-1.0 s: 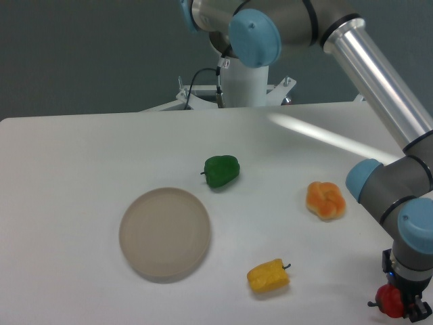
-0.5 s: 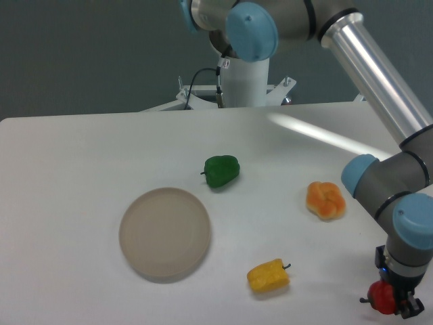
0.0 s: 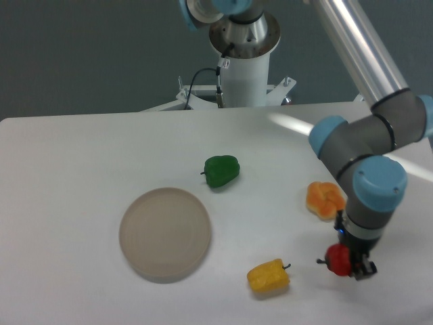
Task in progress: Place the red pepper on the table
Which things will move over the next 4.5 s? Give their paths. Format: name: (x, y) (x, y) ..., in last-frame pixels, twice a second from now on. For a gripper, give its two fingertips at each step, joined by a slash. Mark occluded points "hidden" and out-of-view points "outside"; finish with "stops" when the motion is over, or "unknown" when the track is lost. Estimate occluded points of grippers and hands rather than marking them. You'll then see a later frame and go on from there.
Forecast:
red pepper: (341, 260) (296, 223) (256, 219) (259, 223) (262, 225) (263, 225) (265, 226) stops
gripper: (353, 272)/(343, 249) (306, 232)/(300, 211) (263, 228)/(255, 208) (269, 234)/(263, 214) (271, 234)/(263, 215) (271, 234)/(263, 215) (274, 235)/(265, 215) (277, 238)/(265, 210) (296, 242)/(283, 211) (348, 247)/(334, 214)

